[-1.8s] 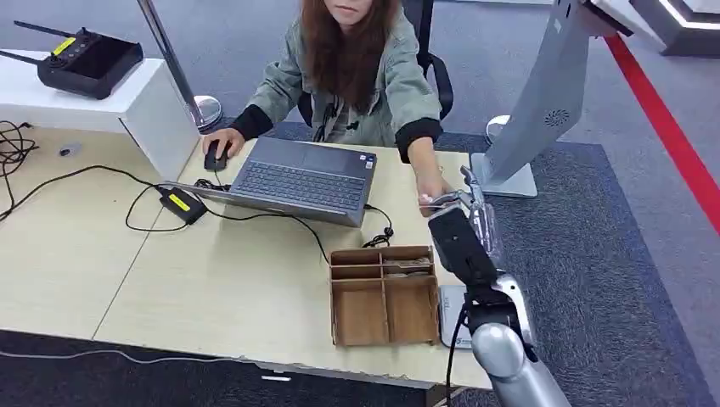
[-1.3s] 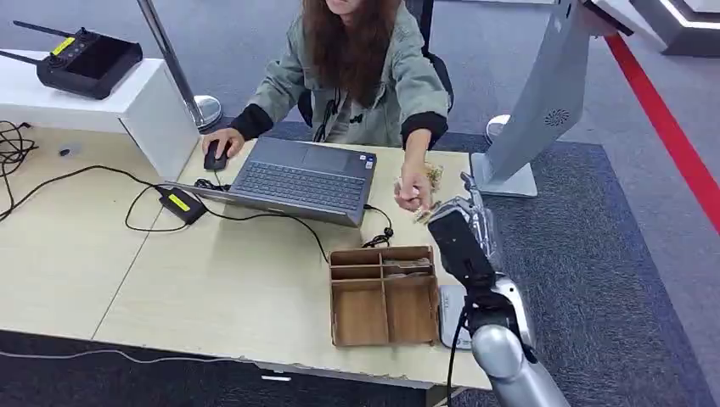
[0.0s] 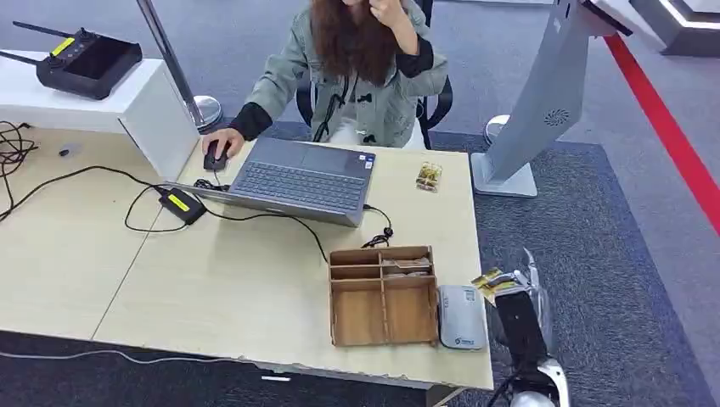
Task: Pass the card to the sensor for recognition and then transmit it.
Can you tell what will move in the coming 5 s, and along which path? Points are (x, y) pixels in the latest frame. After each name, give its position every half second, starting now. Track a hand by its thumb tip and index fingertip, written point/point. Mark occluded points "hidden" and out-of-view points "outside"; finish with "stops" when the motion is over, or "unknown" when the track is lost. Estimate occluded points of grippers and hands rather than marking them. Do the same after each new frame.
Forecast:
gold card: (498, 287) (488, 298) (477, 309) (530, 256) (544, 173) (473, 163) (443, 171) (434, 175) (431, 175) stops
robot hand: (498, 293)/(487, 283) (488, 304)/(480, 294) (478, 315)/(473, 305) (530, 262)/(523, 251) (542, 183)/(529, 170) (475, 173)/(462, 163) (443, 182)/(434, 171) (433, 201)/(433, 177) (430, 226)/(440, 183) (426, 251)/(446, 190) (422, 260)/(444, 203)
human hand on the right: (371, 9)/(370, 1) (370, 11)/(368, 2) (368, 13)/(365, 3) (420, 116)/(422, 116) (470, 124)/(478, 132) (448, 146)/(454, 152) (439, 161)/(447, 161) outside outside outside outside

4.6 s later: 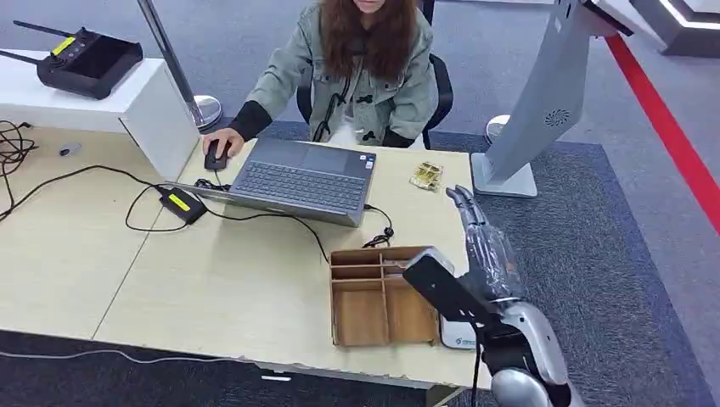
robot hand: (425, 256)/(448, 191) (421, 260)/(444, 206) (416, 265)/(440, 222) (410, 265)/(435, 225) (403, 265)/(431, 225) (402, 265)/(423, 235) (402, 265)/(414, 247) (402, 265)/(407, 257) (401, 265)/(405, 259) (400, 265)/(405, 256) (399, 266)/(405, 245)

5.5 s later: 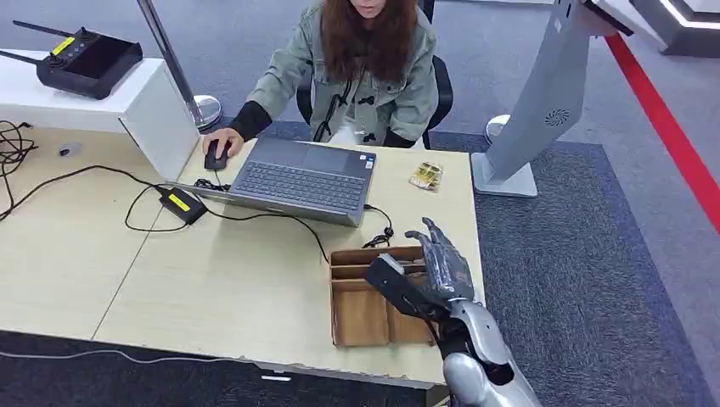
robot hand: (397, 266)/(405, 234) (401, 266)/(403, 259) (401, 266)/(403, 260) (401, 266)/(403, 260) (379, 266)/(384, 244) (357, 266)/(365, 228) (344, 265)/(355, 217) (363, 266)/(378, 220) (383, 266)/(401, 223) (396, 268)/(416, 225) (399, 270)/(420, 226)

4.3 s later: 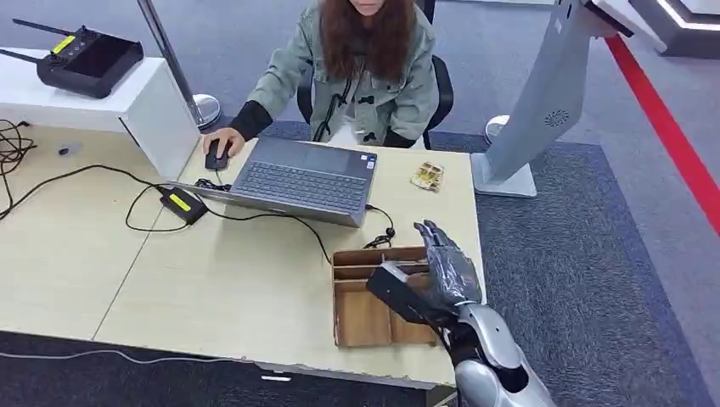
robot hand: (395, 266)/(415, 225) (398, 269)/(419, 225) (401, 272)/(422, 226) (401, 271)/(423, 238) (405, 271)/(425, 243) (409, 267)/(430, 235) (407, 266)/(428, 230) (403, 266)/(424, 228) (401, 267)/(417, 234) (399, 268)/(411, 239) (399, 268)/(409, 241)

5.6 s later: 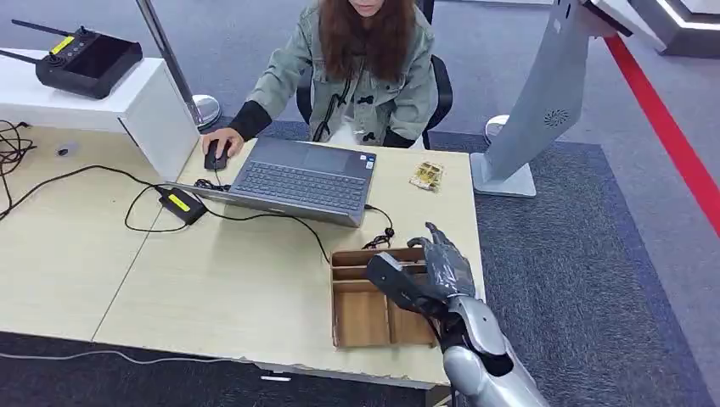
robot hand: (398, 270)/(407, 244) (394, 267)/(403, 240) (368, 258)/(375, 236) (351, 259)/(353, 230) (355, 253)/(358, 224) (400, 257)/(410, 223) (421, 256)/(437, 224) (429, 255)/(448, 225) (424, 262)/(442, 233) (420, 266)/(436, 241) (418, 266)/(432, 242)

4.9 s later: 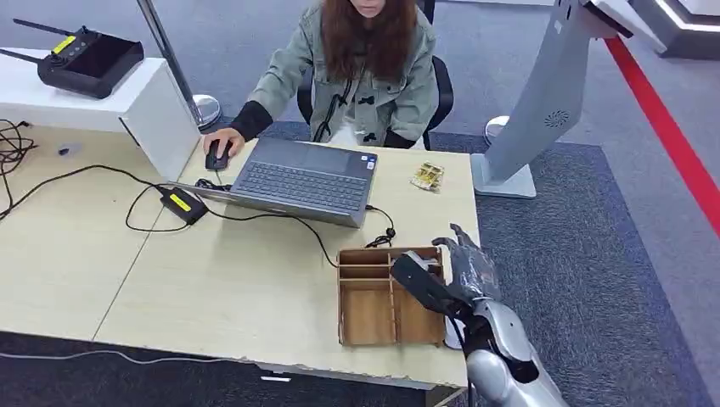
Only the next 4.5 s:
robot hand: (419, 266)/(433, 242) (415, 264)/(426, 244) (415, 262)/(426, 242) (415, 261)/(425, 242) (414, 261)/(423, 242) (411, 261)/(420, 244) (410, 262)/(416, 249) (409, 263)/(414, 251) (407, 263)/(412, 254) (406, 264)/(410, 256)

